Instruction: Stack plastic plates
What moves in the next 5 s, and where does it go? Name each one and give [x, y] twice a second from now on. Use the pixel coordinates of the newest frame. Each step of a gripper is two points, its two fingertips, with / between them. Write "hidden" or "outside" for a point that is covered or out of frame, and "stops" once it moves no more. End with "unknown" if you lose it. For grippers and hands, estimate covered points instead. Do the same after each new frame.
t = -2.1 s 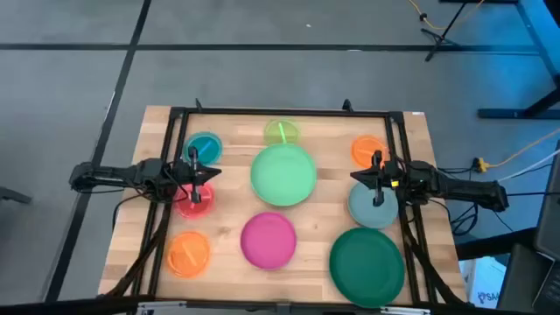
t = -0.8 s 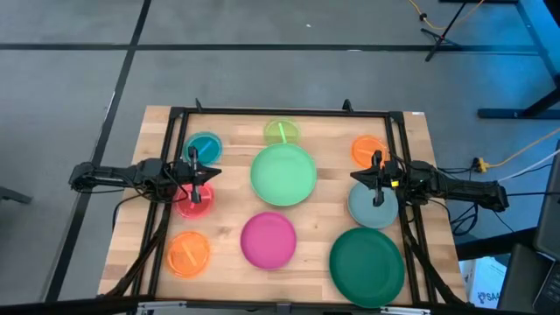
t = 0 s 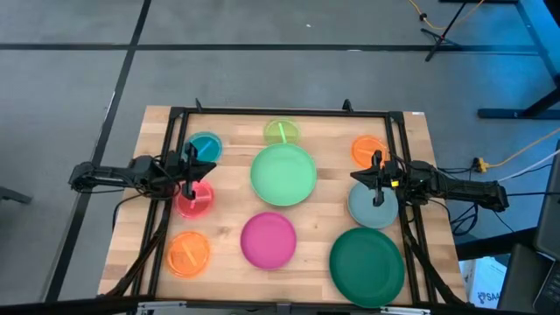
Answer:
large dark green plate: [367, 267] [367, 267] [367, 267] [367, 267] [367, 267] [367, 267] [365, 267] [364, 268] [351, 259] [338, 251] [323, 221]
robot's left gripper: [216, 164]/[216, 165] [221, 165]/[221, 165] [227, 170]/[227, 170] [242, 176]/[242, 177] [244, 174]/[244, 175] [246, 177]/[246, 178] stops
robot's right gripper: [351, 175]/[351, 175] [351, 173]/[351, 173] [355, 174]/[354, 174] [343, 201]/[343, 200] [342, 219]/[340, 213] [346, 237]/[343, 226] [347, 237]/[344, 229] [345, 232]/[344, 231] [340, 232]/[340, 232] [332, 214]/[332, 214] [327, 186]/[327, 186]

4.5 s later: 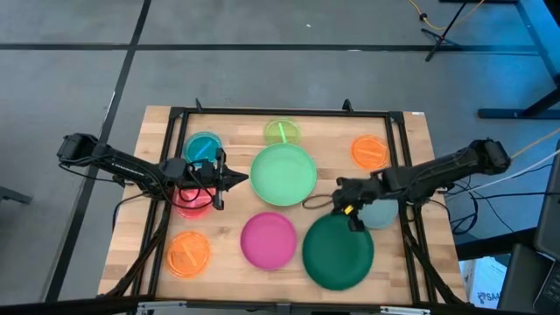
large dark green plate: [338, 251] [323, 221] [308, 191] [298, 174] [288, 161] [284, 161] [283, 172] stops
robot's left gripper: [248, 177]/[248, 177] [248, 177]/[248, 177] [248, 177]/[248, 177] [248, 176]/[248, 177] [248, 176]/[248, 176] [248, 176]/[248, 176] [248, 175]/[248, 175] [248, 175]/[248, 175] [253, 179]/[253, 179] [274, 189]/[274, 189] [277, 194]/[277, 194]
robot's right gripper: [332, 214]/[332, 214] [327, 186]/[327, 186] [321, 157]/[321, 157] [318, 139]/[318, 139] [310, 133]/[310, 133] [304, 136]/[304, 136] [303, 136]/[306, 133] [303, 137]/[306, 130] [294, 168]/[295, 160] [298, 209]/[296, 199] [319, 221]/[318, 212]

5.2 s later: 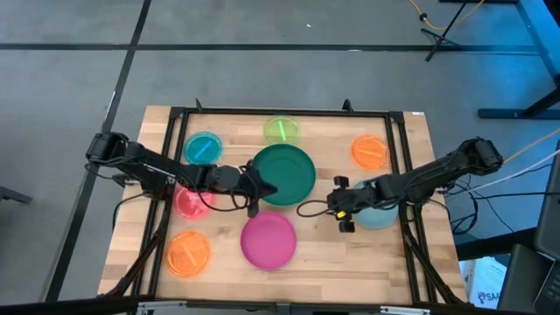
magenta plate: [269, 241] [269, 241] [269, 241] [269, 241] [265, 246] [265, 247] [276, 228] [287, 209] [288, 174] [285, 177] [283, 177]
robot's left gripper: [277, 189]/[277, 191] [263, 204]/[264, 209] [249, 208]/[251, 212] [250, 218]/[252, 222] [252, 222]/[254, 226] [254, 225]/[254, 226] [259, 218]/[259, 218] [275, 184]/[275, 184] [270, 155]/[271, 156] [269, 159]/[269, 160] [264, 159]/[268, 163]
robot's right gripper: [326, 213]/[326, 204] [315, 217]/[314, 208] [314, 219]/[314, 210] [313, 219]/[313, 210] [313, 219]/[313, 210] [313, 219]/[313, 210] [313, 219]/[313, 210] [327, 210]/[326, 200] [338, 194]/[339, 185] [340, 196]/[341, 187] [342, 203]/[344, 194]

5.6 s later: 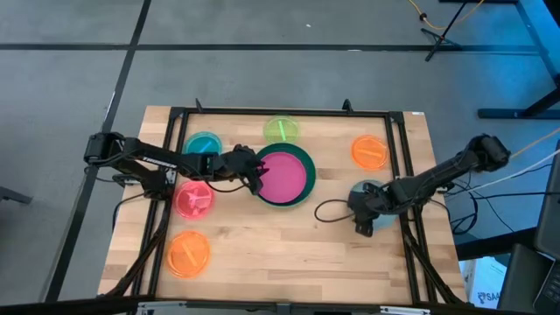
grey-blue plate: [373, 204] [365, 200] [357, 196] [345, 189] [319, 181] [294, 175] [284, 173] stops
robot's left gripper: [266, 164]/[269, 169] [266, 163]/[269, 169] [267, 165]/[270, 170] [271, 177]/[273, 183] [273, 178]/[274, 185] stops
robot's right gripper: [353, 221]/[355, 209] [352, 223]/[355, 211] [353, 218]/[353, 216] [348, 211]/[348, 211] [324, 207]/[324, 207] [294, 199]/[294, 199] [289, 197]/[289, 196] [300, 197]/[299, 188] [338, 166]/[342, 157] [350, 157]/[356, 151] [351, 156]/[357, 150]

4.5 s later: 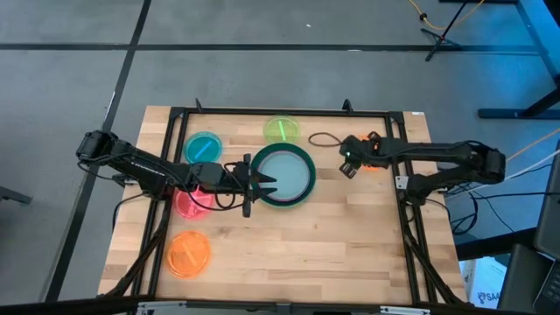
small translucent orange plate: [369, 152] [369, 152] [374, 155] [370, 150] [367, 145] [352, 145] [319, 152] [293, 166] [285, 172] stops
robot's left gripper: [276, 181]/[277, 189] [276, 181]/[277, 189] [276, 181]/[277, 189] [276, 181]/[277, 189] [276, 181]/[277, 189] [276, 181]/[277, 189] [276, 181]/[277, 189] [276, 181]/[277, 189] [276, 182]/[276, 190] [273, 187]/[274, 194] [257, 168]/[260, 174]
robot's right gripper: [350, 157]/[356, 151] [351, 156]/[357, 150] [351, 157]/[356, 153] [353, 157]/[357, 153] [355, 155]/[356, 154] [350, 156]/[350, 156] [325, 165]/[325, 165] [299, 183]/[299, 183] [292, 189]/[292, 188] [297, 204]/[296, 193] [312, 234]/[307, 222]

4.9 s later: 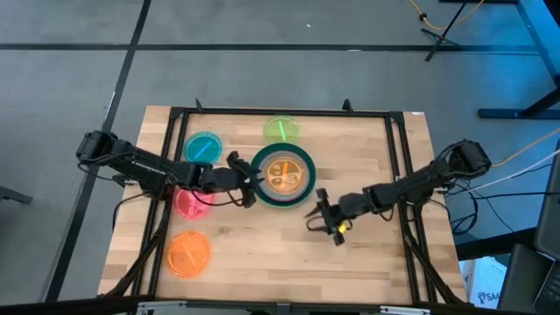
small translucent teal plate: [203, 149] [203, 149] [203, 149] [203, 149] [209, 147] [217, 145] [241, 145] [273, 162] [287, 174] stops
robot's left gripper: [262, 172]/[264, 178] [232, 157]/[237, 161] [218, 154]/[223, 158] [218, 154]/[223, 158] [217, 154]/[221, 156] [221, 154]/[221, 155] [247, 155]/[247, 155] [277, 181]/[277, 181] [284, 190]/[284, 190] [281, 186]/[281, 186] [277, 181]/[277, 187]
robot's right gripper: [308, 230]/[304, 218] [310, 233]/[307, 221] [304, 216]/[303, 205] [303, 210]/[302, 198] stops

